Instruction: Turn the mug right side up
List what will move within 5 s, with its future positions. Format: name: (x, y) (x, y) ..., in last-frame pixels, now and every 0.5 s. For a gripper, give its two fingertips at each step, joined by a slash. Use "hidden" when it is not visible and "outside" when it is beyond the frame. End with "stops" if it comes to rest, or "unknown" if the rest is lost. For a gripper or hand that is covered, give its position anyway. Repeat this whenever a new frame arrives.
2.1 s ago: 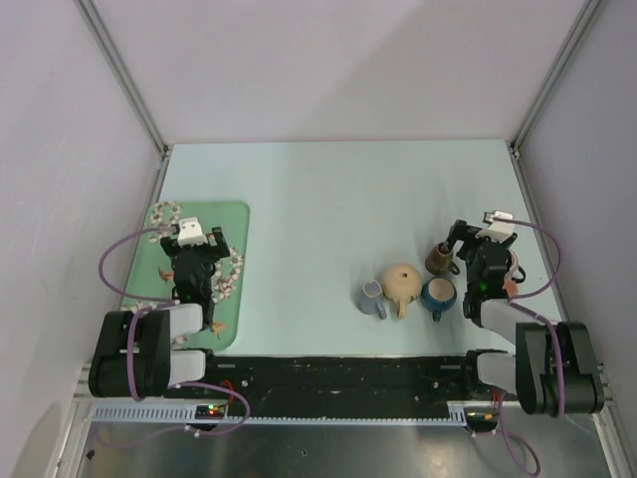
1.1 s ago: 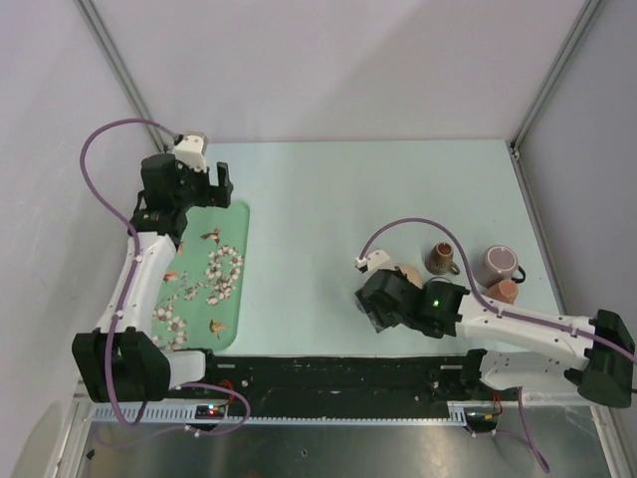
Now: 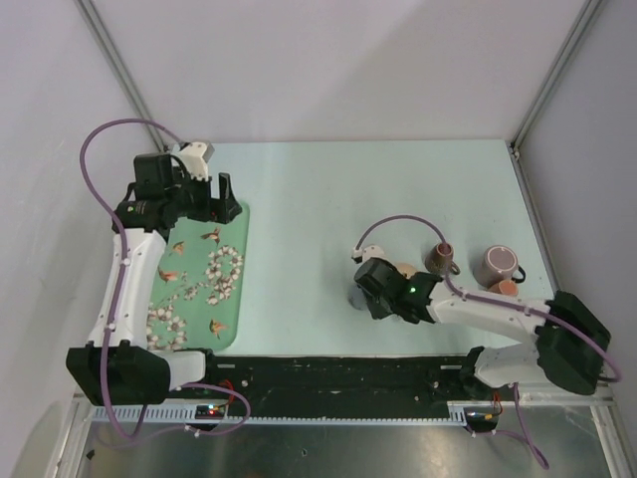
grey-blue mug: (362, 297) (326, 224) (291, 182) (263, 190) (183, 212) (167, 229) (167, 229) (167, 229) (167, 229) (167, 229) hidden
round beige mug: (401, 286) (401, 286) (401, 286) (401, 286) (401, 286) (401, 286) (401, 286) (387, 276) (347, 248) (299, 200) (259, 204)
robot's left gripper: (211, 203)/(240, 208) (261, 183)/(277, 201) (281, 191)/(290, 202) (275, 196)/(276, 196) (191, 217)/(193, 217) (176, 235)/(178, 236) (165, 228)/(187, 232) (172, 189)/(203, 202) (238, 198)/(262, 209) (279, 204)/(289, 217) (286, 205)/(286, 205)
robot's right gripper: (372, 306)/(375, 305) (332, 210)/(334, 210) (286, 206)/(287, 205) (276, 212)/(291, 210) (311, 237)/(341, 237) (349, 244)/(383, 243) (392, 291)/(426, 295) (400, 307)/(414, 310) (365, 284)/(369, 284) (306, 224)/(308, 223) (280, 222)/(282, 222)

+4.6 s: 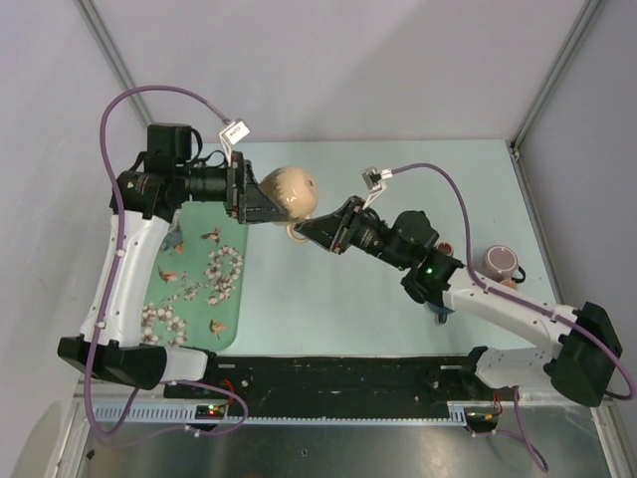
round beige mug: (289, 195) (249, 207) (211, 220) (196, 228) stops
small brown mug: (441, 259) hidden hidden hidden (441, 259) (441, 259) (441, 259) (441, 259) (435, 258) (368, 206) (322, 182)
robot's left gripper: (279, 205)/(289, 215) (280, 202)/(281, 202) (226, 231)/(227, 231) (214, 239)/(214, 239) (204, 228)/(223, 234) (200, 205)/(223, 215) (204, 206)/(227, 216) (204, 208)/(226, 219) (204, 207)/(227, 218) (248, 181)/(267, 196) (277, 171)/(288, 188)
robot's right gripper: (297, 224)/(299, 223) (278, 220)/(288, 221) (319, 237)/(348, 241) (394, 254)/(428, 261) (439, 273)/(473, 286) (425, 259)/(459, 262) (424, 252)/(456, 247) (426, 266)/(456, 259) (426, 263)/(447, 258) (367, 207)/(386, 204) (297, 183)/(308, 175)

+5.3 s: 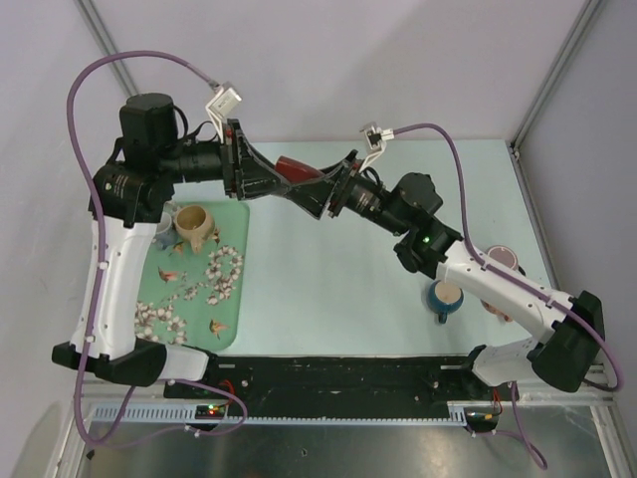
small brown mug: (298, 174) (284, 186) (218, 233) (150, 278) (154, 272) stops
dark blue mug: (445, 298) (445, 298) (445, 298) (445, 298) (445, 298) (445, 298) hidden hidden hidden (358, 217) (299, 170)
robot's left gripper: (288, 177)/(291, 184) (290, 185)/(290, 185) (221, 234)/(221, 234) (157, 276)/(157, 276) (165, 268)/(165, 268) (160, 268)/(177, 269) (145, 241)/(171, 244) (165, 227)/(190, 233) (190, 216)/(215, 224) (251, 191)/(273, 205) (276, 179)/(287, 185)
robot's right gripper: (282, 187)/(293, 178) (277, 197)/(291, 183) (293, 223)/(320, 210) (313, 228)/(343, 214) (375, 224)/(411, 225) (429, 277)/(463, 293) (429, 312)/(457, 325) (442, 313)/(454, 320) (433, 306)/(436, 307) (348, 236)/(350, 236) (283, 200)/(284, 199)

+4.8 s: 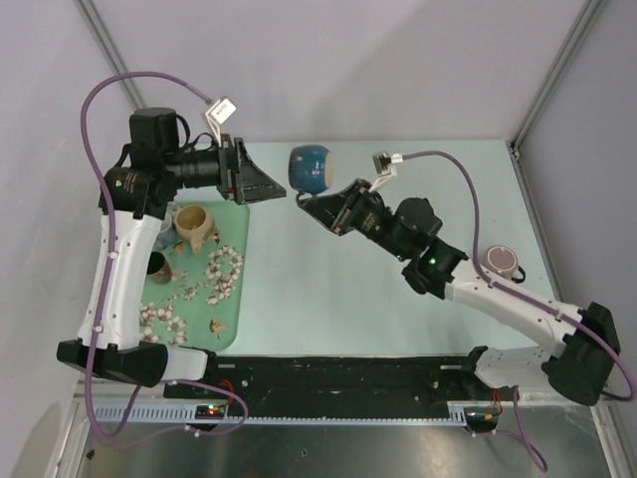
dark blue mug: (311, 170) (276, 168) (244, 185) (219, 238) (207, 262) stops
mauve mug with black handle: (498, 266) (498, 266) (498, 266) (498, 266) (498, 266) (498, 266) (495, 266) (481, 262) (463, 257) (443, 255) (362, 235)
robot's left gripper: (272, 183)/(286, 191) (281, 173)/(284, 174) (260, 188)/(261, 189) (221, 275)/(223, 276) (222, 271)/(224, 272) (208, 255)/(229, 264) (211, 243)/(232, 253) (213, 244)/(234, 255) (211, 246)/(232, 258) (211, 247)/(232, 259) (246, 208)/(268, 220)
robot's right gripper: (301, 202)/(303, 202) (266, 202)/(267, 202) (274, 212)/(297, 212) (331, 226)/(365, 227) (445, 225)/(477, 245) (530, 253)/(539, 285) (521, 262)/(527, 289) (500, 252)/(508, 275) (460, 236)/(469, 248) (441, 234)/(443, 236) (348, 211)/(351, 212)

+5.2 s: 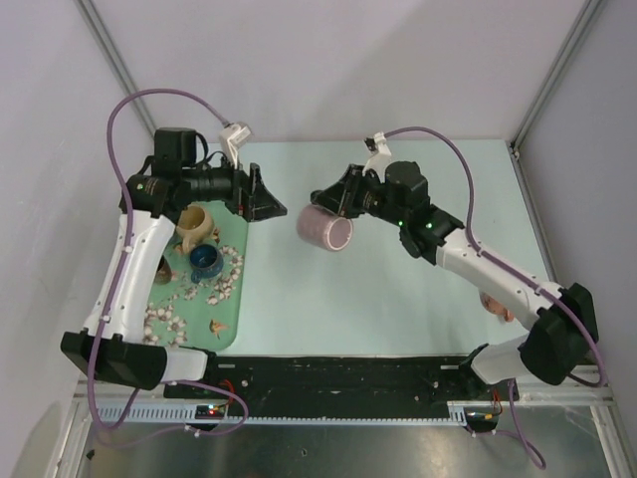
mauve mug with black handle: (324, 226) (308, 215) (306, 221) (283, 236) (232, 264) (171, 300) (154, 305) stops
robot's left gripper: (269, 197)/(287, 210) (293, 205)/(297, 210) (294, 224)/(294, 224) (285, 231)/(285, 231) (237, 263)/(237, 263) (173, 308)/(173, 308) (163, 312)/(166, 313) (141, 281)/(165, 292) (186, 228)/(206, 245) (195, 235)/(214, 253) (195, 239)/(214, 256)
robot's right gripper: (315, 196)/(318, 196) (301, 179)/(303, 179) (296, 195)/(303, 192) (288, 215)/(304, 207) (303, 222)/(325, 214) (310, 226)/(335, 215) (348, 212)/(379, 210) (482, 237)/(509, 266) (526, 302)/(526, 340) (518, 307)/(500, 335) (513, 294)/(506, 308)

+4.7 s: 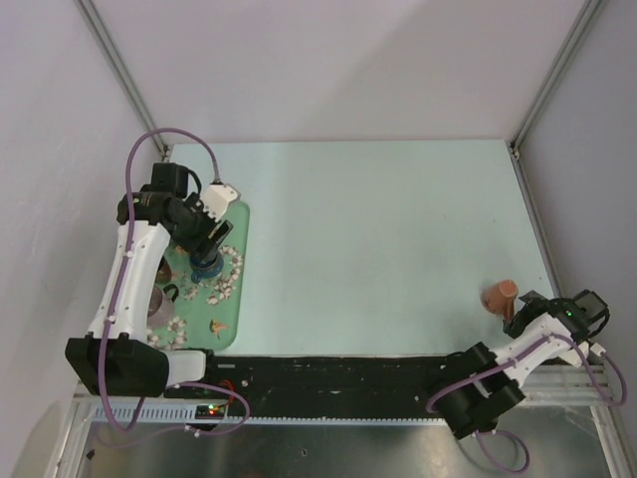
salmon orange mug: (501, 298) (482, 290) (455, 278) (406, 253) (339, 218) (312, 203) (306, 200) (269, 234) (224, 277) (200, 297) (200, 297)
robot's left gripper: (195, 238)/(214, 255) (196, 241)/(215, 258) (202, 246)/(220, 263) (238, 241)/(254, 259) (282, 211)/(292, 226) (297, 196)/(299, 204) (293, 204)/(293, 204) (282, 224)/(282, 224) (217, 302)/(217, 302) (208, 301)/(215, 308) (211, 256)/(236, 276)
robot's right gripper: (521, 300)/(506, 321) (502, 285)/(500, 292) (465, 263)/(466, 266) (404, 231)/(406, 233) (331, 195)/(333, 195) (303, 182)/(305, 182) (302, 178)/(303, 178) (300, 206)/(323, 205) (329, 209)/(358, 209) (339, 212)/(369, 212) (366, 204)/(398, 207)

